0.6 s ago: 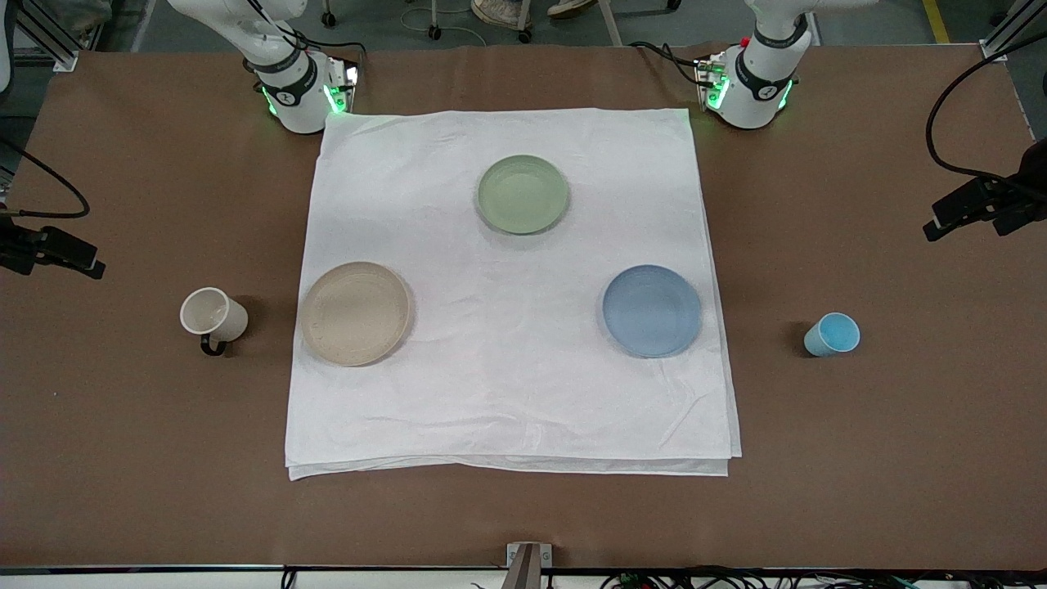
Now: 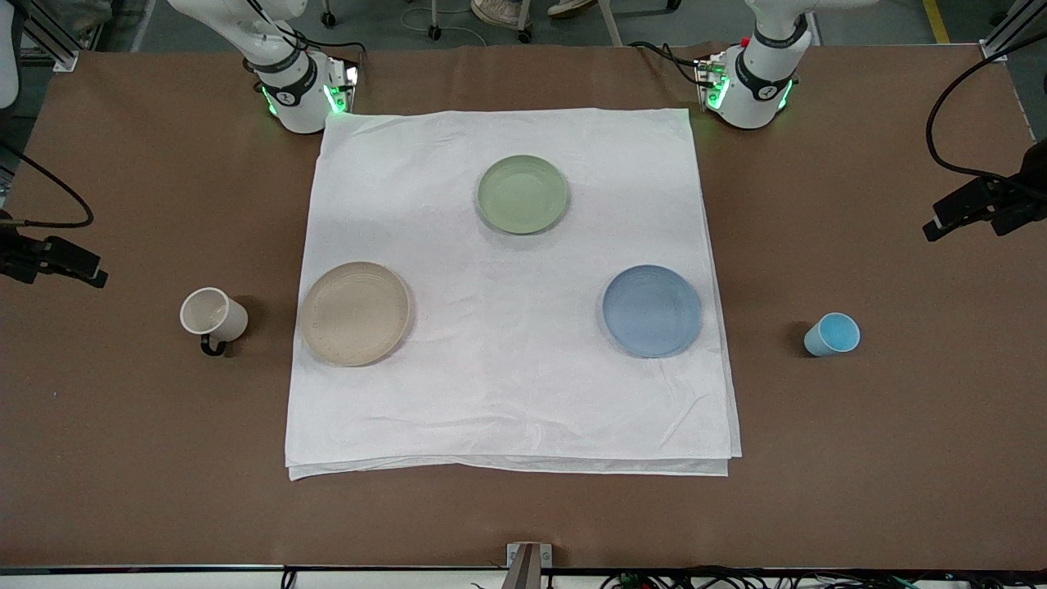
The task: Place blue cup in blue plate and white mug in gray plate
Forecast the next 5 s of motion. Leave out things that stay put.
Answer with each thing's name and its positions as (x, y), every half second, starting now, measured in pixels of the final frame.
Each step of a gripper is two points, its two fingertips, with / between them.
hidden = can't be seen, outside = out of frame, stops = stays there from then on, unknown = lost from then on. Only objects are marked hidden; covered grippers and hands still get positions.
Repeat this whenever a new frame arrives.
white mug with black handle: (214, 317) (214, 317) (214, 317) (214, 317) (214, 317) (216, 318) (236, 319) (298, 312) (344, 307) (358, 306) (358, 306)
robot's left gripper: (929, 235)/(992, 230) (892, 271)/(945, 262) (822, 320)/(869, 311) (802, 333)/(844, 323) (802, 332)/(821, 327) (818, 334)/(819, 333) (723, 304)/(725, 303) (648, 295)/(649, 295) (639, 306)/(649, 302) (690, 297)/(738, 281) (838, 235)/(899, 227)
robot's right gripper: (38, 278)/(102, 281) (133, 348)/(184, 351) (177, 359)/(222, 360) (199, 351)/(241, 351) (195, 350)/(232, 347) (217, 346)/(224, 345) (227, 349)/(235, 347) (308, 342)/(316, 341) (343, 336)/(351, 335) (362, 336)/(370, 335) (324, 334)/(359, 334)

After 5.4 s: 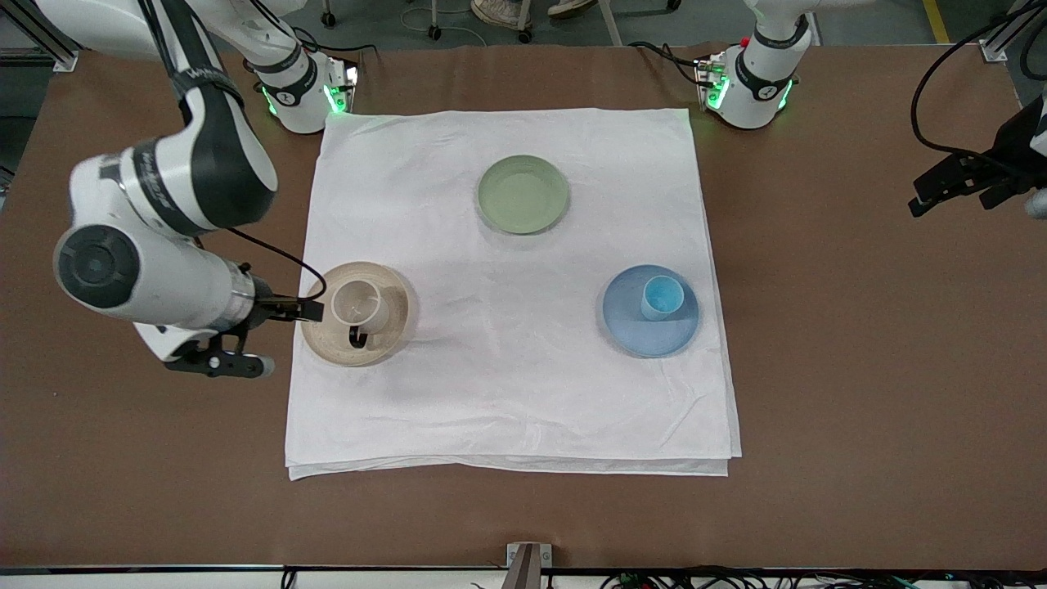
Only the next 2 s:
robot's left gripper: (913, 212)/(978, 205) (925, 200)/(992, 192) (925, 201)/(994, 194) (933, 225)/(1003, 219) (933, 226)/(1003, 220)
robot's right gripper: (261, 309)/(316, 313) (132, 309)/(190, 325) (23, 299)/(91, 305) (9, 282)/(77, 286) (18, 269)/(86, 273)

